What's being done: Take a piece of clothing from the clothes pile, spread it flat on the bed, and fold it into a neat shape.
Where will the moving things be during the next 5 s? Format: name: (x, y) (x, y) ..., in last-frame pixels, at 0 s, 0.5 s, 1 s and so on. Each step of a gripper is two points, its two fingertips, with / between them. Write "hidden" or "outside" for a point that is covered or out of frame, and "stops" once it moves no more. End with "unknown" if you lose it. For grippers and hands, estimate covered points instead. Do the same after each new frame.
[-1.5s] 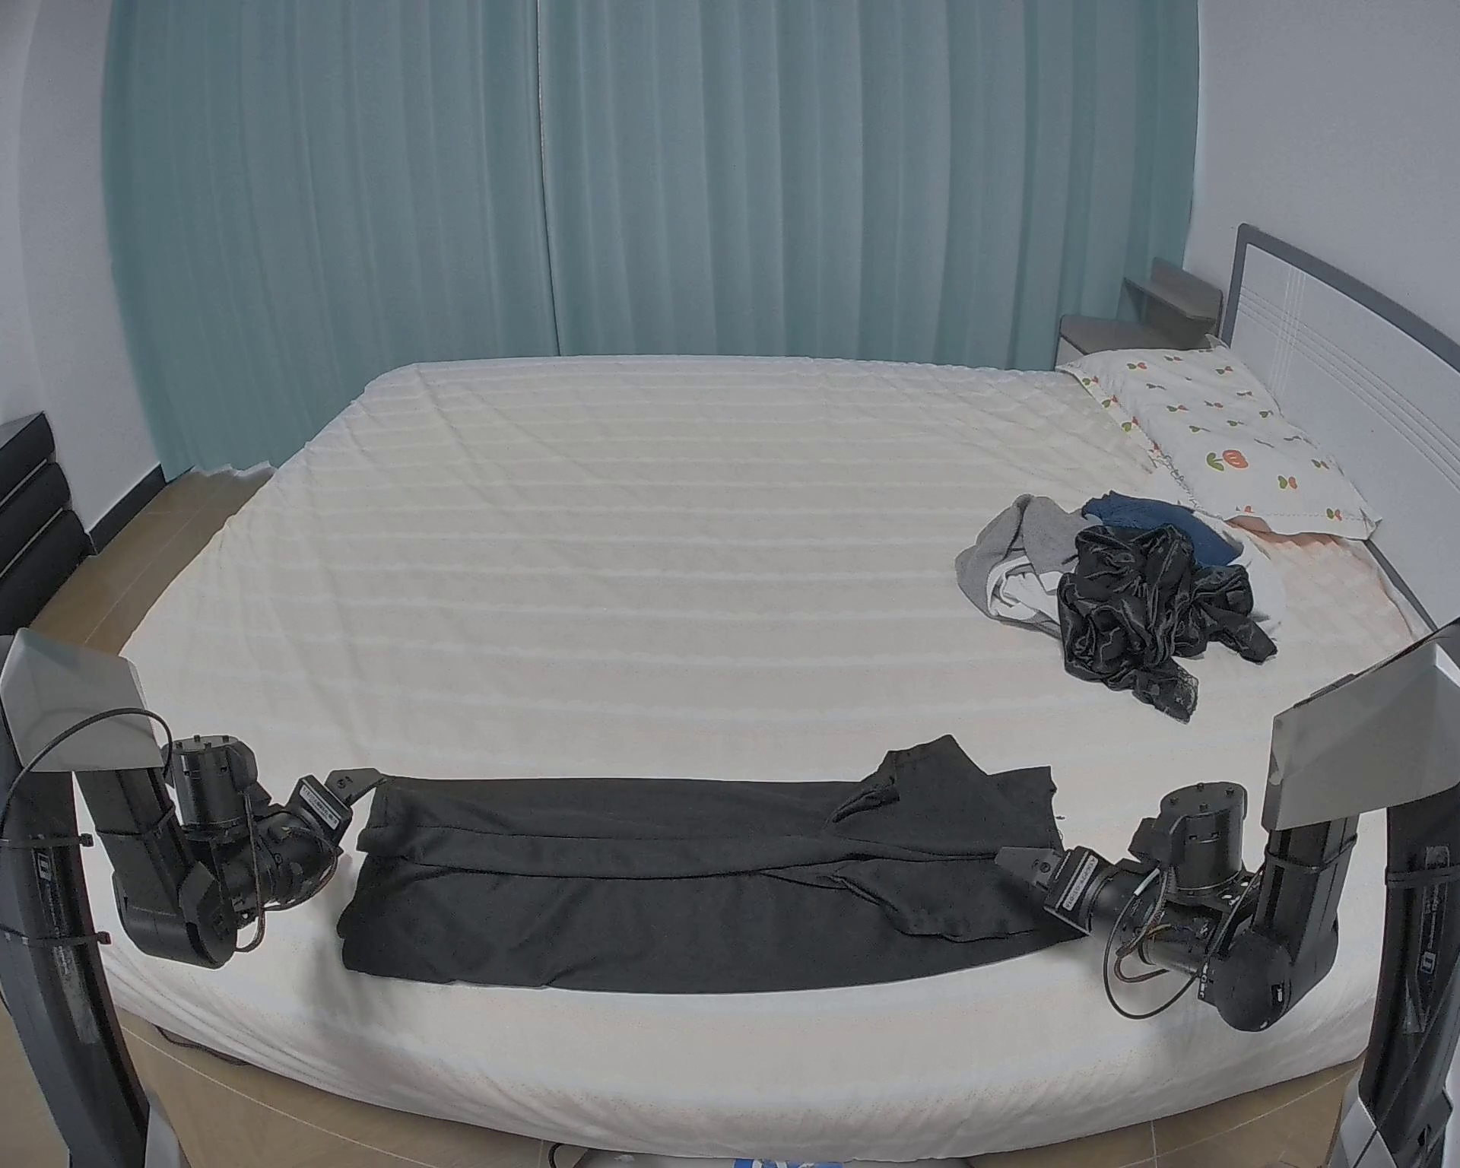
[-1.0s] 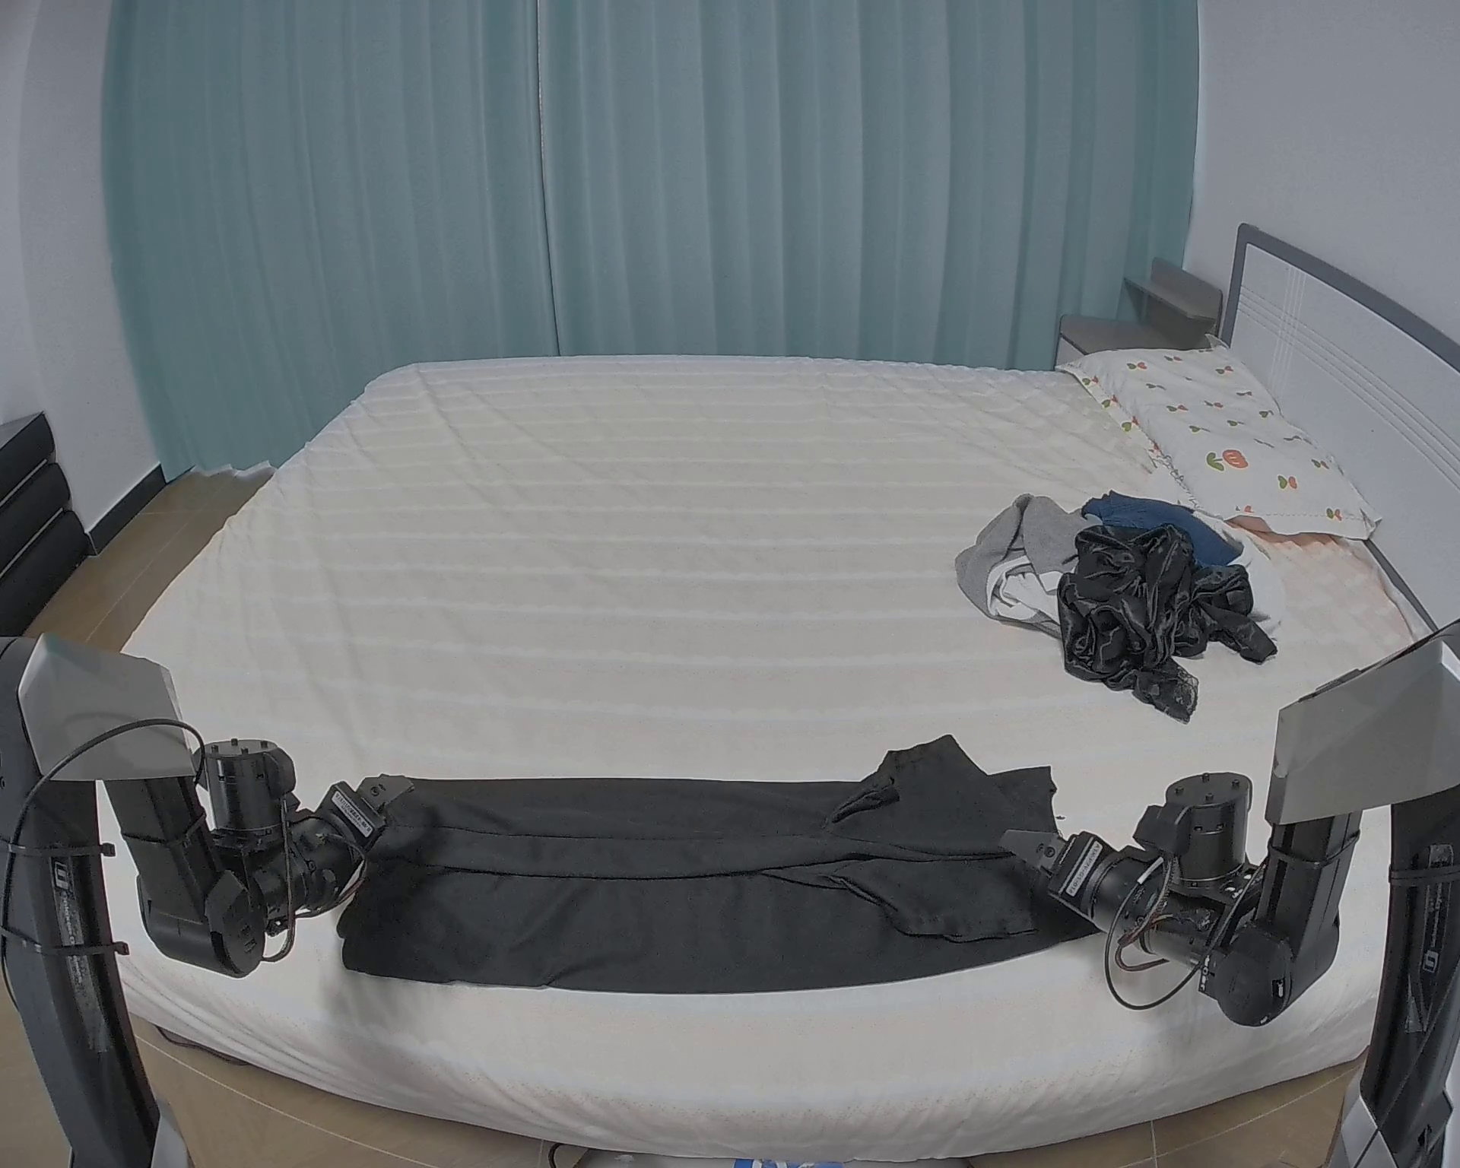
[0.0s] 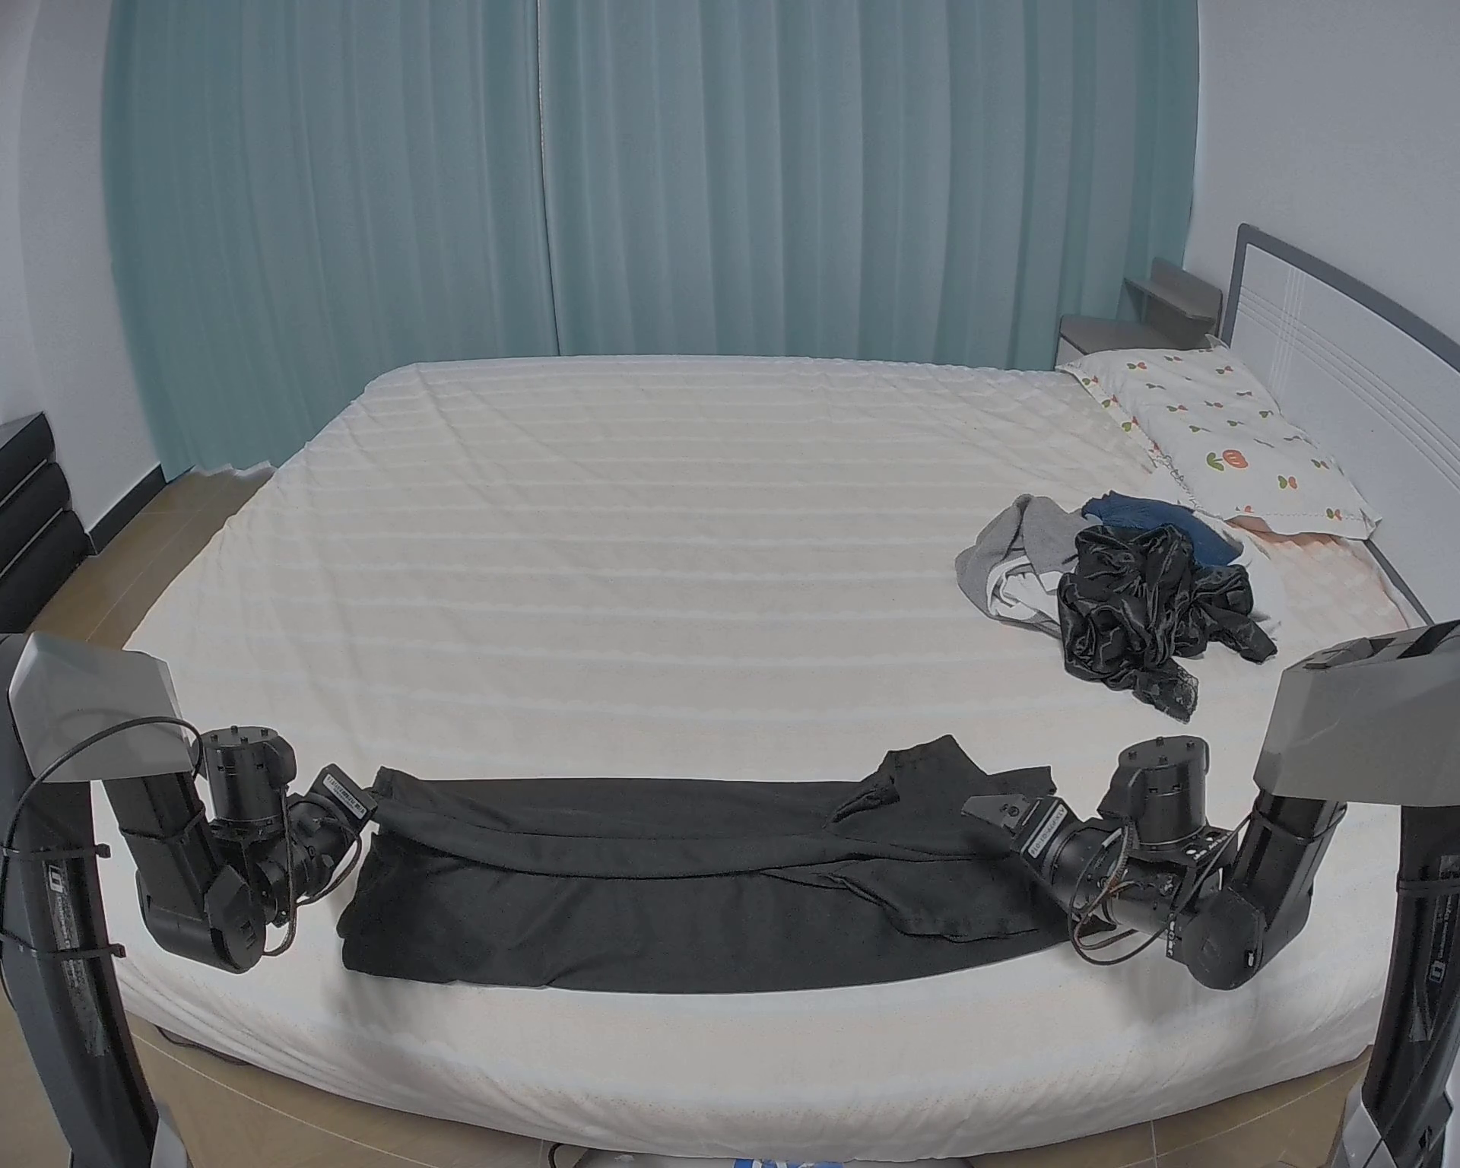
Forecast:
robot's left gripper: (363, 799)/(366, 795) (363, 796)/(366, 792) (360, 785)/(363, 781) (356, 760)/(358, 756) (347, 717)/(349, 713) (360, 806)/(364, 804) (368, 858)/(378, 852) (323, 874)/(380, 813) (313, 867)/(361, 801) (316, 873)/(364, 808) (320, 820)/(368, 756)
robot's right gripper: (970, 794)/(1028, 857) (961, 777)/(1018, 840) (996, 811)/(999, 814) (999, 755)/(1002, 759) (1018, 672)/(1020, 675) (1021, 765)/(1023, 768) (1016, 802)/(1024, 809) (1009, 732)/(1072, 788) (960, 736)/(1021, 774) (1005, 785)/(1008, 787) (1001, 765)/(1063, 805)

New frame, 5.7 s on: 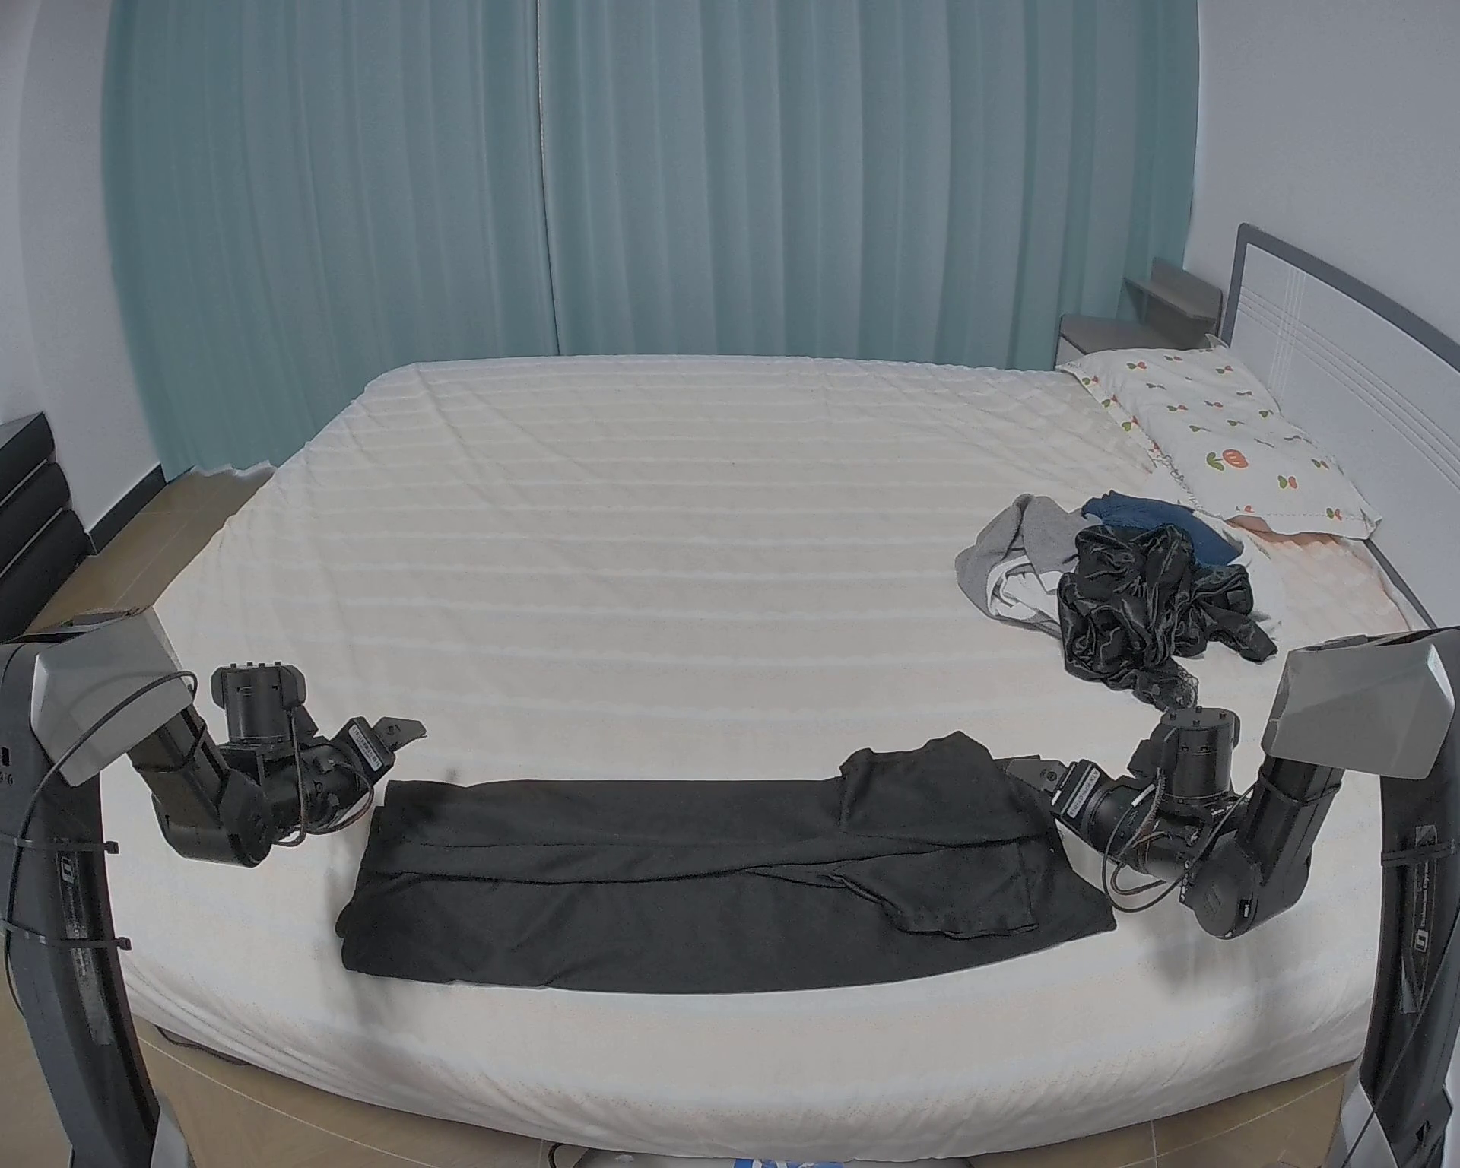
black shirt: (730, 876) (730, 876) (730, 874) (728, 871) (728, 869) (728, 856) (728, 839) stops
robot's left gripper: (370, 784)/(425, 729) (396, 790)/(435, 754) (382, 770)/(385, 766) (375, 765)/(380, 760) (352, 799)/(400, 738) (352, 796)/(401, 737) (355, 796)/(412, 746) (367, 780)/(443, 749) (378, 808)/(458, 791) (380, 817)/(460, 802) (384, 820)/(460, 807)
robot's right gripper: (1017, 759)/(1074, 808) (1018, 761)/(1075, 809) (1018, 762)/(1075, 812) (1020, 759)/(1076, 810) (1037, 742)/(1089, 799) (1041, 739)/(1091, 797) (1039, 737)/(1090, 794) (1036, 747)/(1086, 805) (1034, 754)/(1084, 810) stops

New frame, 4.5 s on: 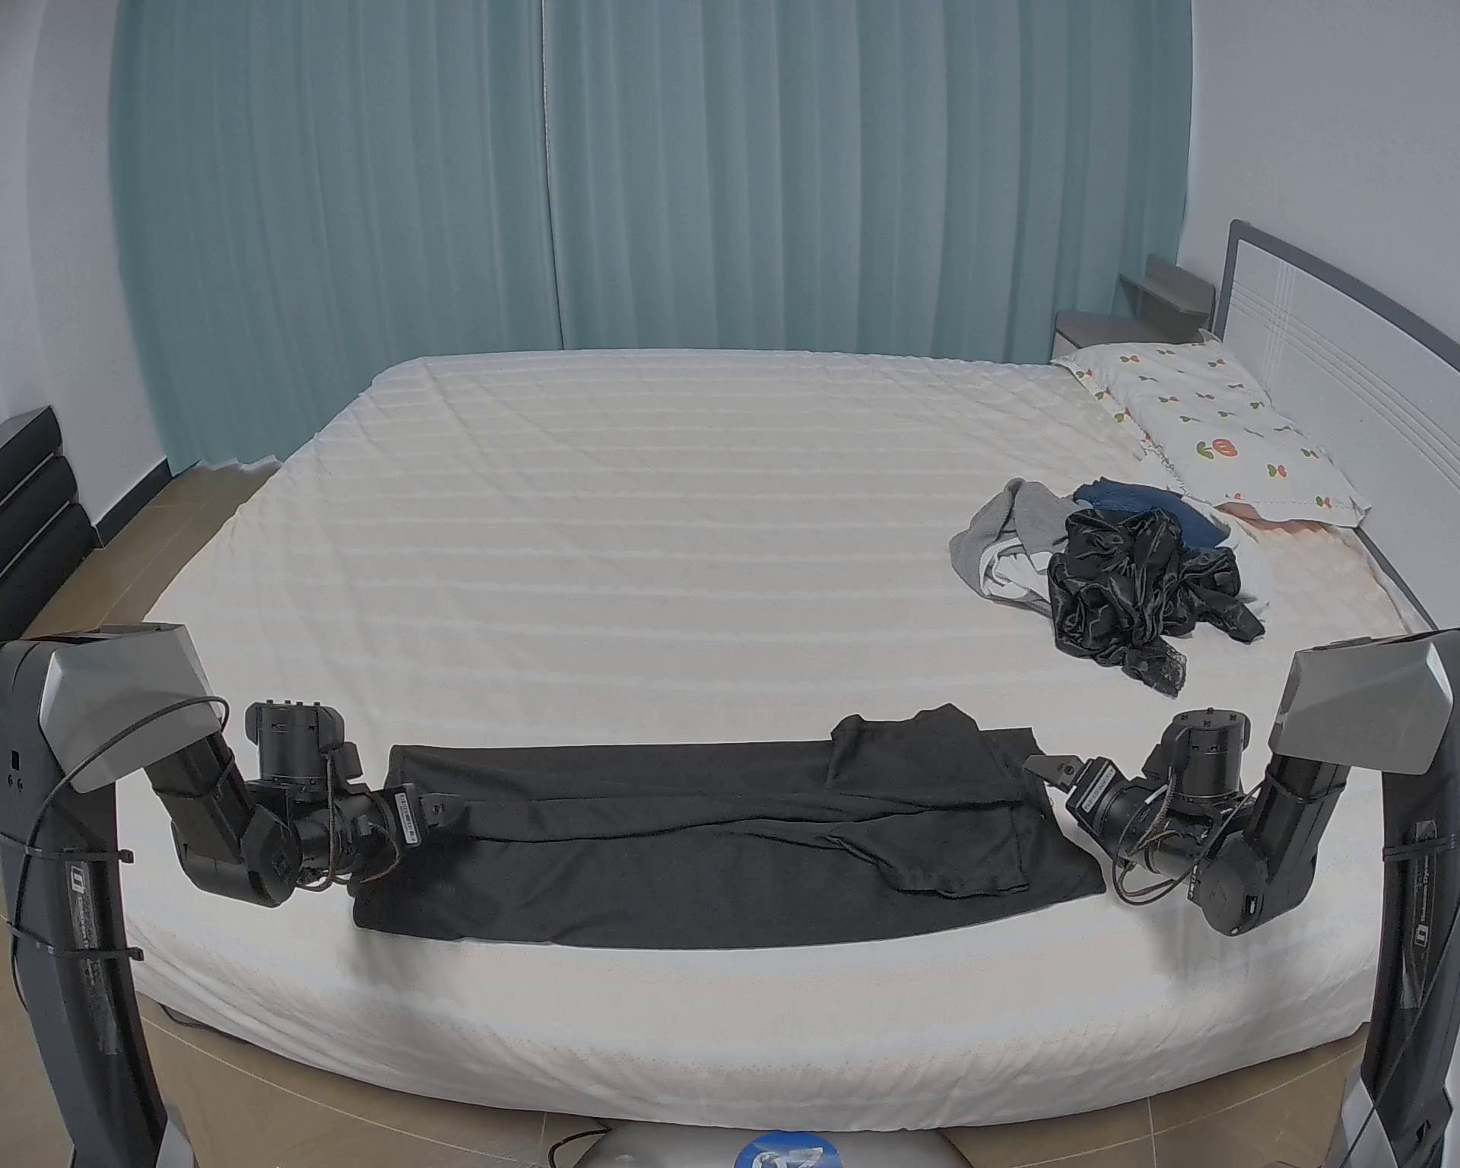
black shirt: (728, 837) (728, 837) (728, 835) (728, 832) (728, 816) (728, 796) (703, 796) (700, 803) (710, 803) (719, 803) (671, 803)
robot's left gripper: (380, 817)/(460, 802) (384, 820)/(460, 807) (415, 805)/(422, 804) (410, 793)/(417, 791) (417, 766)/(424, 763) (427, 751)/(434, 748) (448, 730)/(455, 727) (515, 727)/(523, 725) (564, 722)/(572, 719) (586, 735)/(595, 732) (604, 742)/(613, 740)
robot's right gripper: (1032, 756)/(1083, 813) (1030, 758)/(1080, 814) (1033, 755)/(1083, 812) (1041, 749)/(1090, 807) (1042, 747)/(1091, 804) (1059, 728)/(1103, 790) stops

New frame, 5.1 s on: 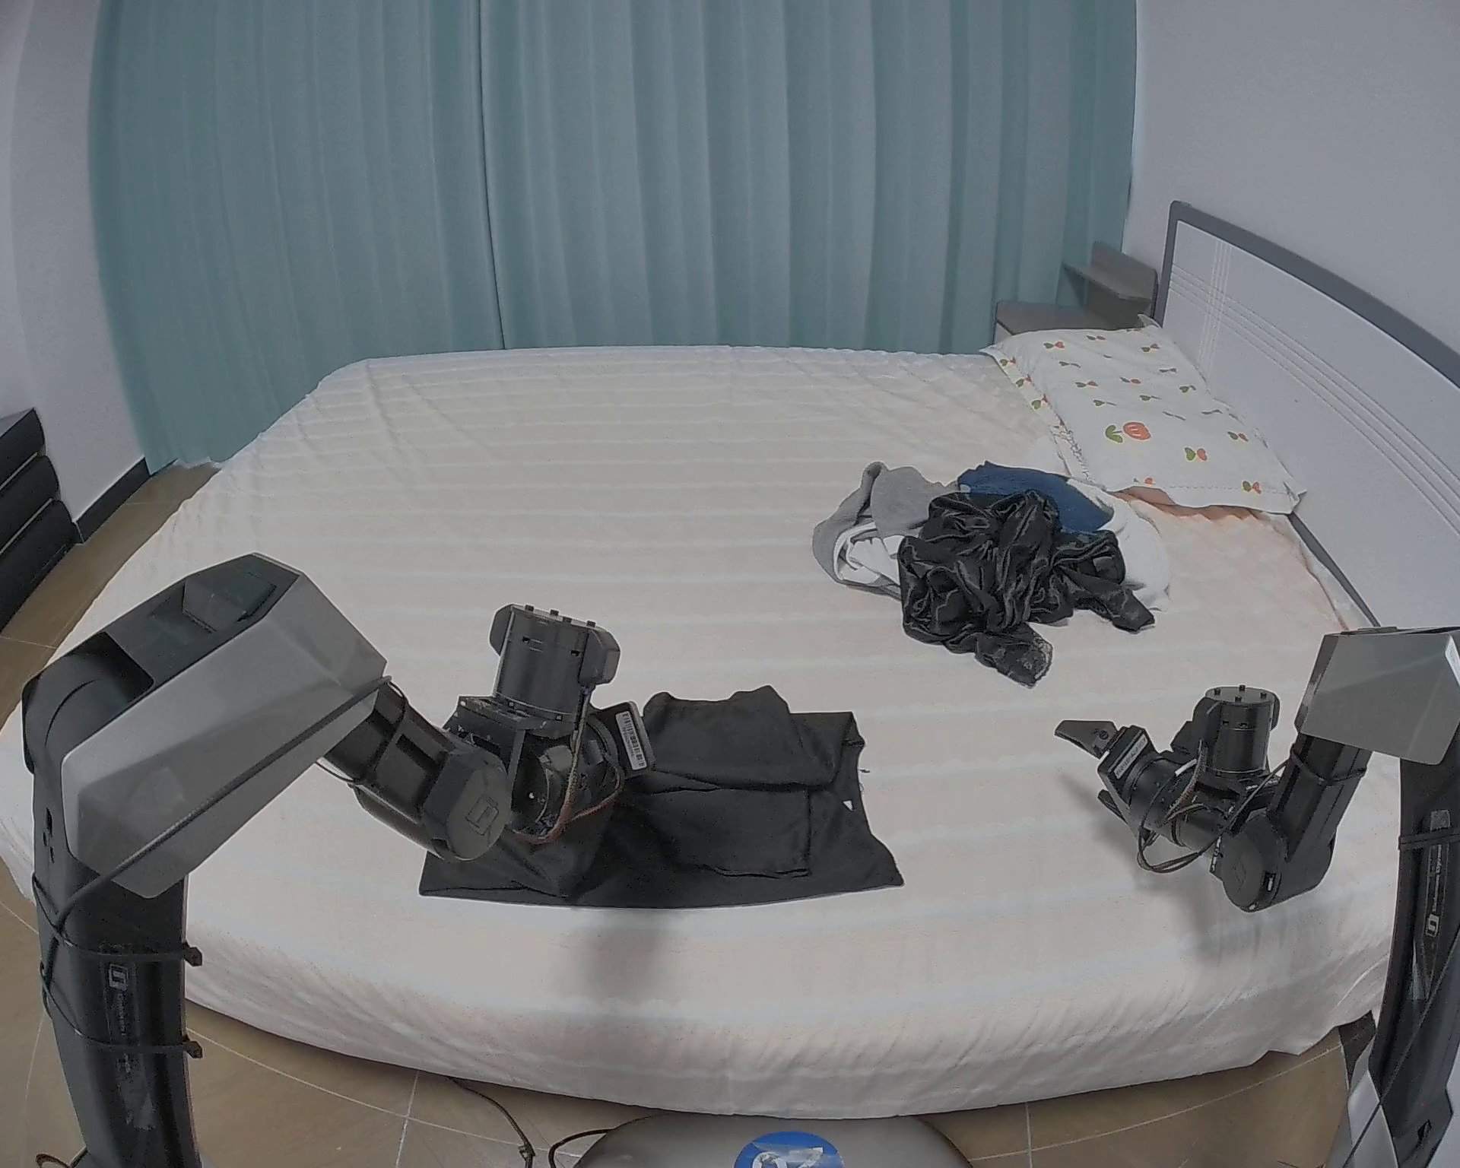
black shirt: (659, 803) (591, 803) (564, 810) (568, 817) (593, 817) (654, 819) (716, 820) (767, 822) (802, 824) (837, 827) (859, 828)
robot's left gripper: (611, 741)/(620, 739) (653, 725)/(662, 721) (617, 750)/(704, 712) (545, 797)/(631, 735) (481, 834)/(530, 748) (450, 846)/(494, 759) (443, 843)/(486, 756) (442, 840)/(484, 753) (447, 851)/(490, 766) stops
robot's right gripper: (1067, 721)/(1106, 786) (1062, 722)/(1102, 786) (1059, 725)/(1099, 789) (1057, 728)/(1098, 792) (1045, 745)/(1088, 808) (1037, 754)/(1082, 816) (1038, 753)/(1082, 815) (1023, 738)/(1069, 800) (941, 816)/(1022, 833) (898, 844)/(992, 842) (980, 839)/(986, 839)

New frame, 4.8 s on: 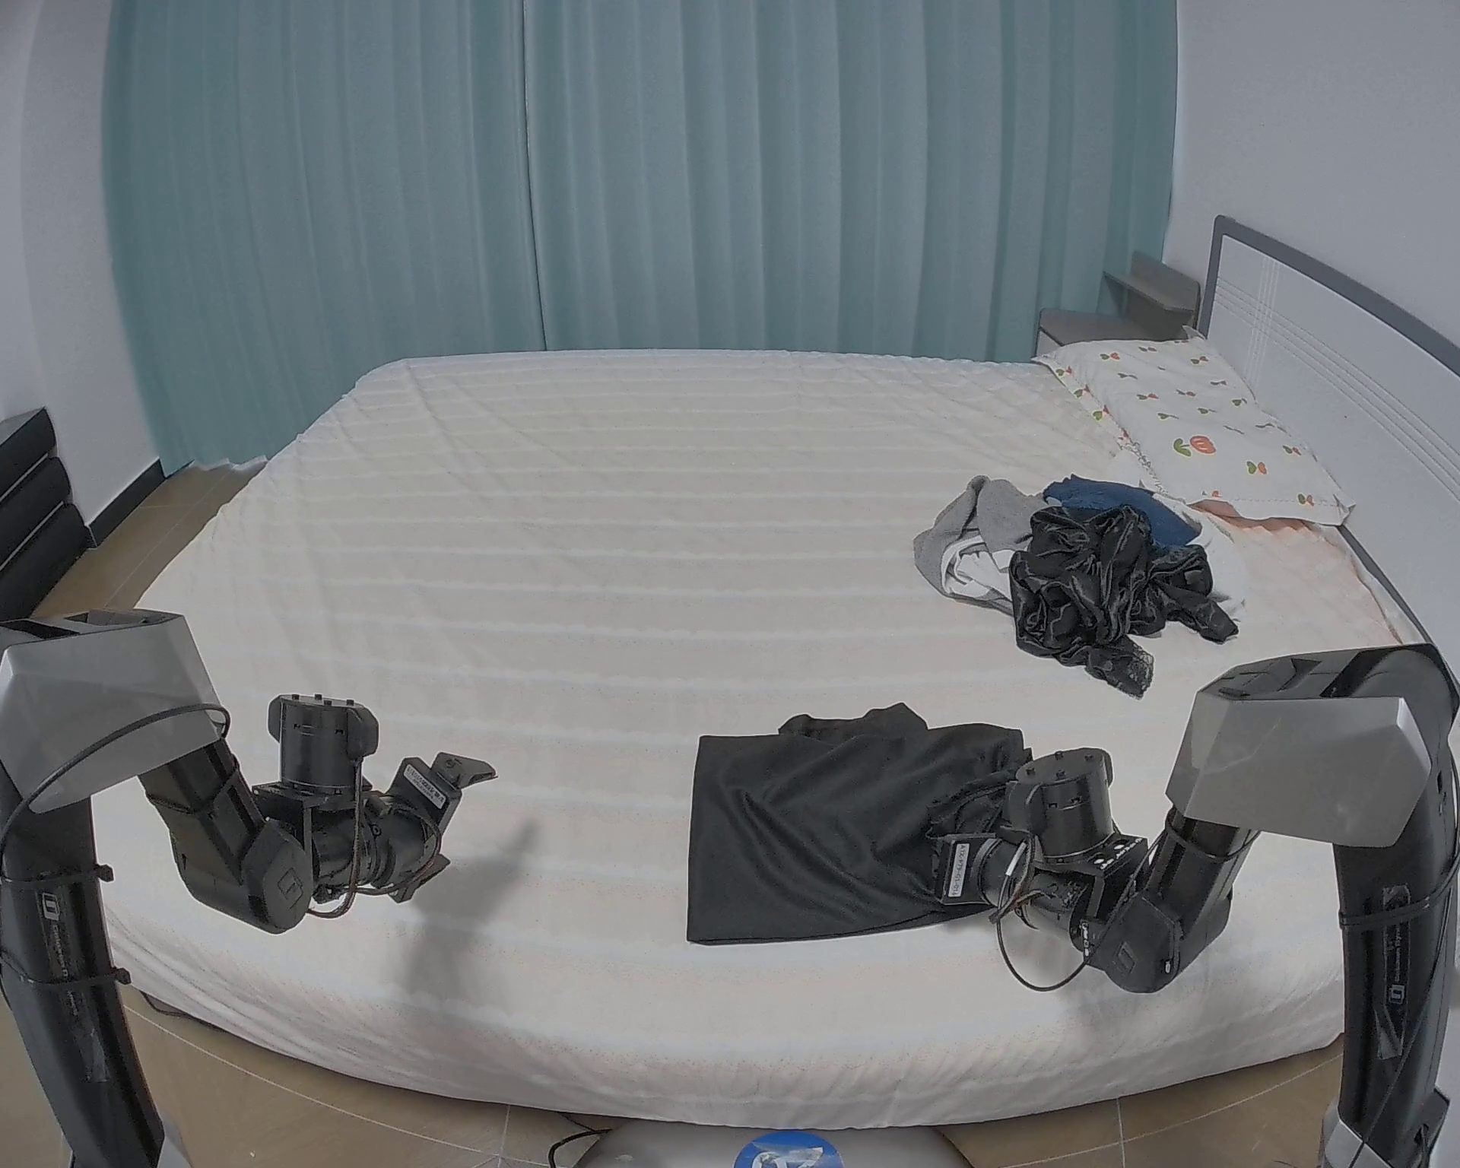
black shirt: (858, 828) (861, 828) (864, 828) (865, 828) (868, 828) (871, 828) (878, 854) (881, 864) stops
robot's right gripper: (953, 836)/(963, 836) (1009, 842)/(1014, 842) (1025, 830)/(1105, 846) (987, 835)/(1073, 843) (1037, 839)/(1126, 841) (1075, 824)/(1155, 835) (1019, 737)/(1089, 763) (986, 727)/(1044, 765) (1035, 726)/(1037, 729) (1044, 728)/(1047, 732) (1026, 729)/(1070, 779)

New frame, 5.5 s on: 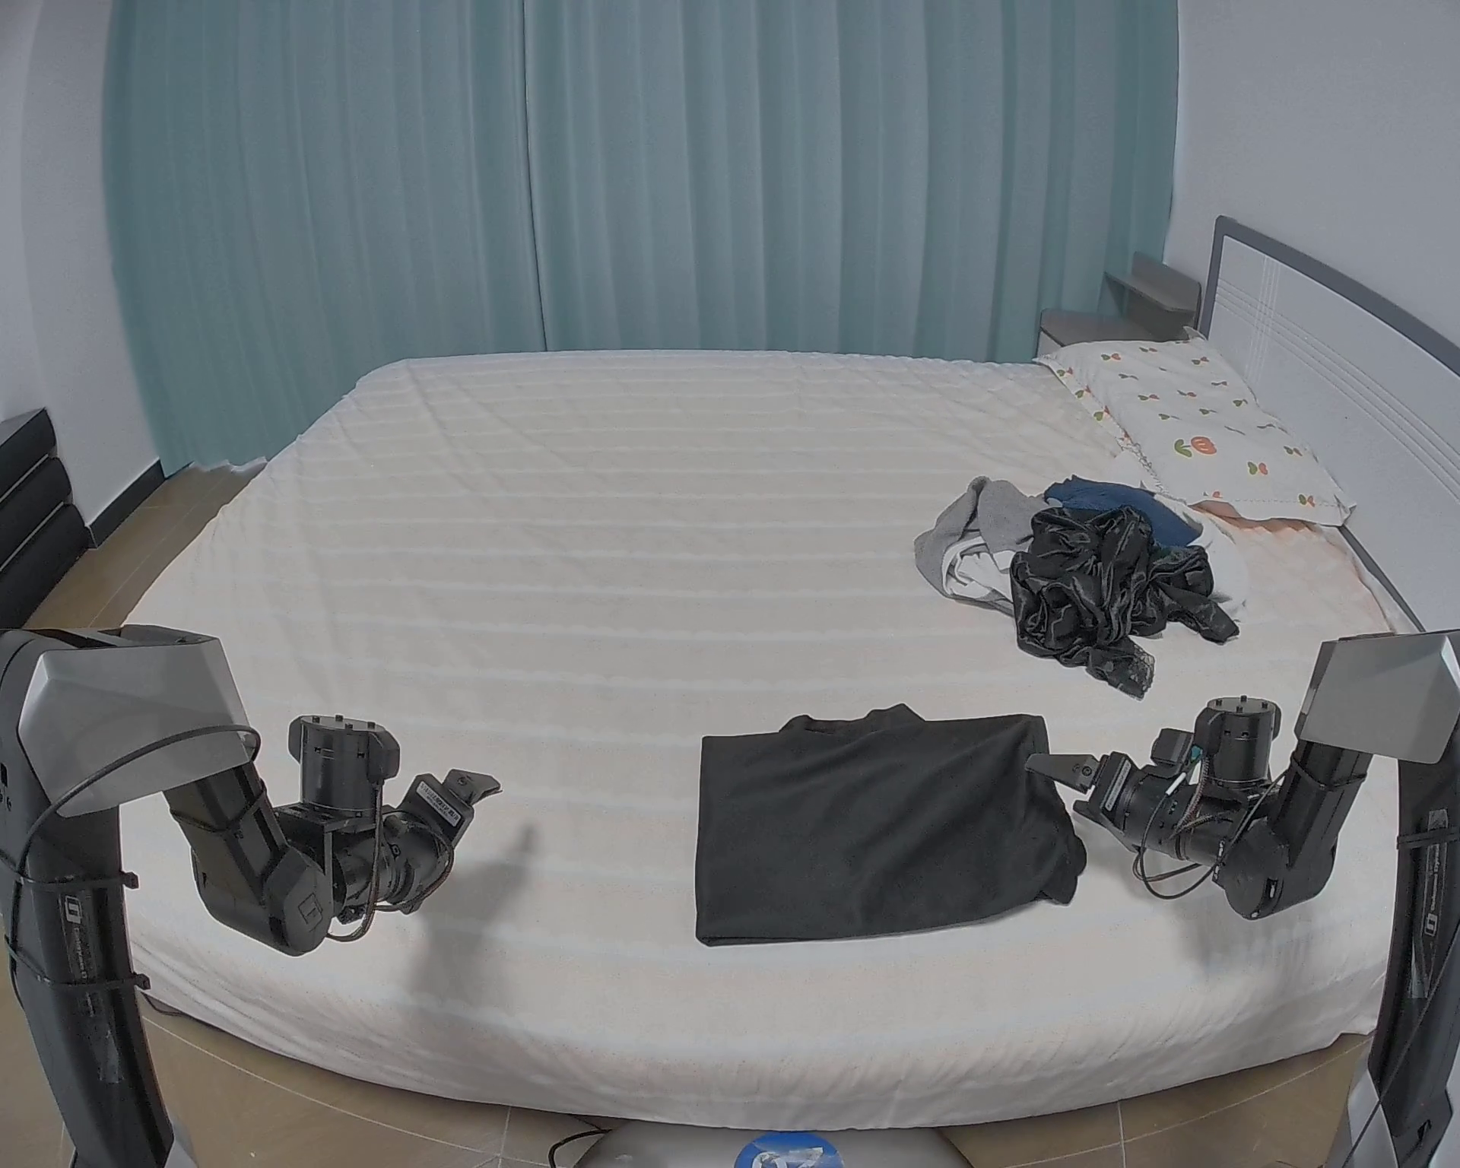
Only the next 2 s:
robot's right gripper: (1036, 757)/(1080, 799) (1036, 780)/(1081, 814) (1061, 824)/(1066, 826) (1079, 835)/(1082, 836) (1077, 848)/(1090, 850)

